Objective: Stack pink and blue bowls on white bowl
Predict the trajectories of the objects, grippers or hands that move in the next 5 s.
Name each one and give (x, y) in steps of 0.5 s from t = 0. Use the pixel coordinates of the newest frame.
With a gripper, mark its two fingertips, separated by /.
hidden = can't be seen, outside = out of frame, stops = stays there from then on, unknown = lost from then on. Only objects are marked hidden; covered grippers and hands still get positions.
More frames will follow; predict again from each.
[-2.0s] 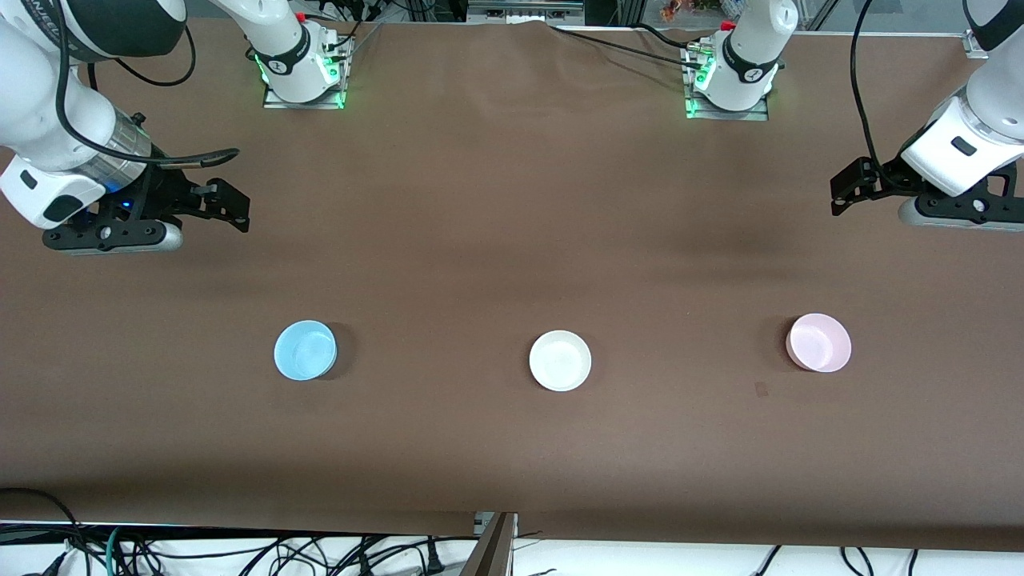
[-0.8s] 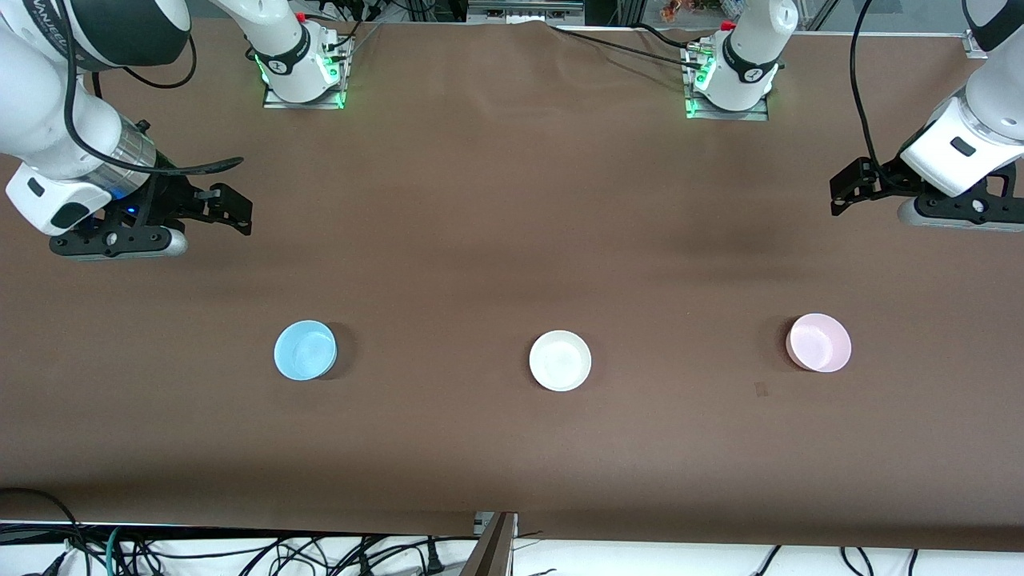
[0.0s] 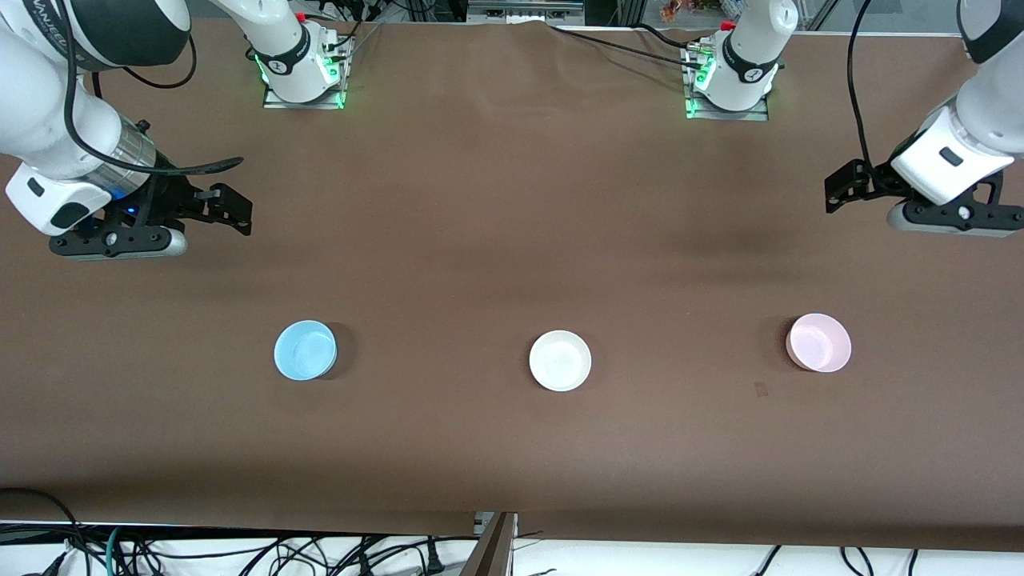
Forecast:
pink bowl: (818, 342) (818, 342) (818, 342) (818, 342) (817, 342) (813, 338) (805, 331) (710, 329) (615, 337) (573, 364) (560, 363)
robot's left gripper: (829, 207)/(893, 212) (868, 242)/(926, 252) (884, 296)/(936, 318) (836, 345)/(880, 369) (823, 347)/(861, 371) (832, 353)/(841, 360) (833, 352)/(834, 353) (765, 346)/(767, 347) (634, 347)/(635, 347) (603, 372)/(604, 372) (592, 368)/(593, 368)
robot's right gripper: (184, 233)/(245, 230) (184, 233)/(245, 230) (184, 233)/(245, 230) (184, 233)/(245, 230) (184, 233)/(245, 230) (184, 233)/(245, 230) (183, 233)/(244, 231) (185, 235)/(246, 233) (176, 236)/(237, 235) (201, 253)/(257, 253) (206, 306)/(254, 301)

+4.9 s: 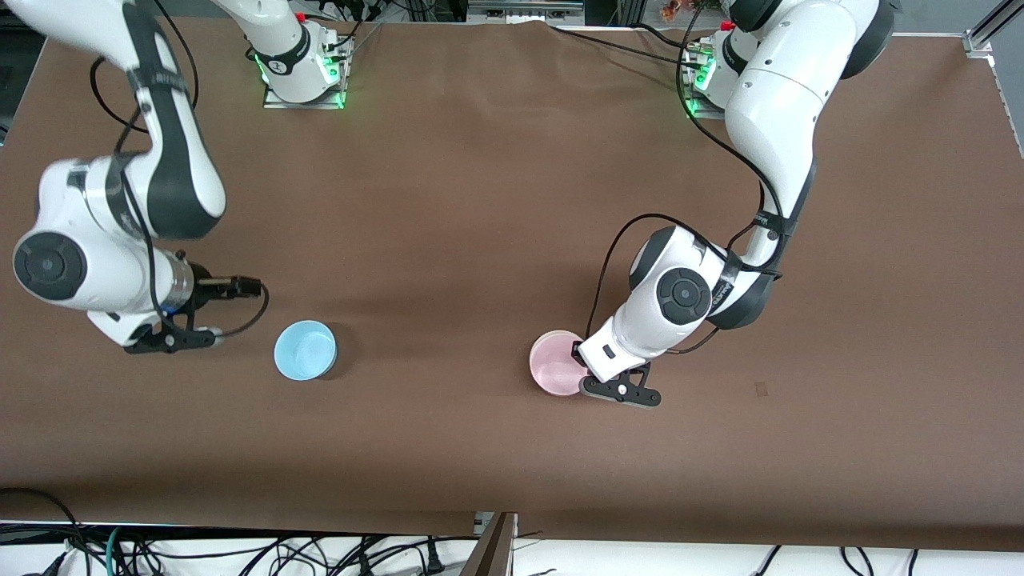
blue bowl: (306, 350) (306, 350) (306, 350) (306, 350) (310, 352) (356, 351) (457, 339) (526, 333) (545, 339) (557, 344) (558, 347)
robot's left gripper: (591, 368)/(592, 368) (590, 364)/(592, 364) (588, 356)/(589, 357) (584, 352)/(592, 353) (605, 319)/(648, 328) (707, 241)/(770, 247) (817, 207)/(886, 214) (827, 214)/(893, 217) (828, 208)/(894, 211) (821, 204)/(887, 208) (815, 201)/(881, 206)
robot's right gripper: (202, 294)/(253, 291) (227, 325)/(271, 320) (242, 349)/(284, 344) (272, 349)/(293, 348) (287, 351)/(289, 351) (312, 353)/(313, 354) (443, 326)/(445, 327) (523, 323)/(524, 324) (534, 330)/(536, 331) (535, 339)/(536, 339) (536, 342)/(537, 342)

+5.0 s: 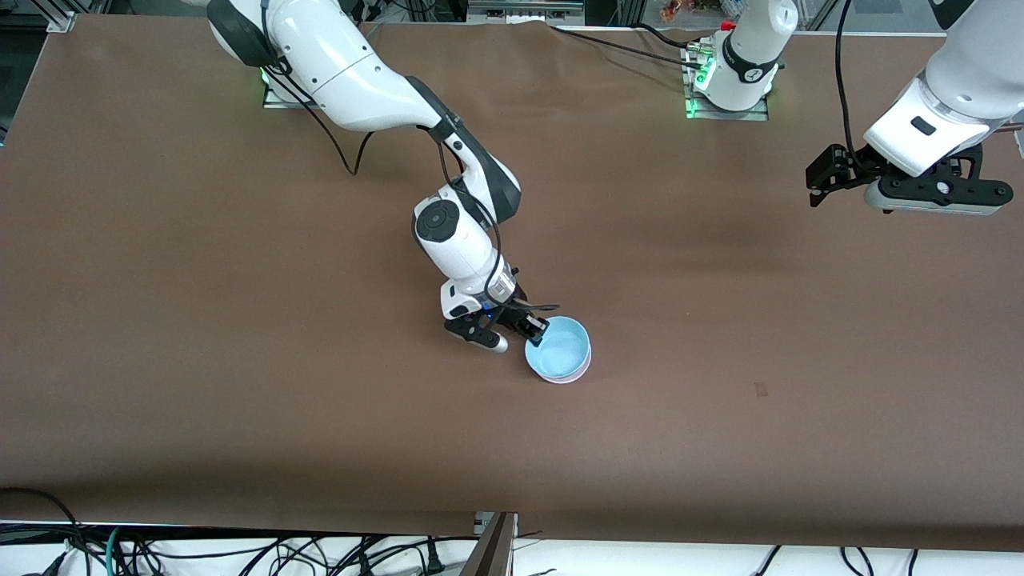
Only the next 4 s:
robot's right gripper: (536, 342)/(537, 342) (527, 341)/(544, 347) (517, 344)/(552, 359) (441, 322)/(483, 341) (319, 257)/(372, 273) (193, 206)/(251, 221) (153, 203)/(210, 211) (160, 190)/(218, 185) (152, 187)/(212, 182)

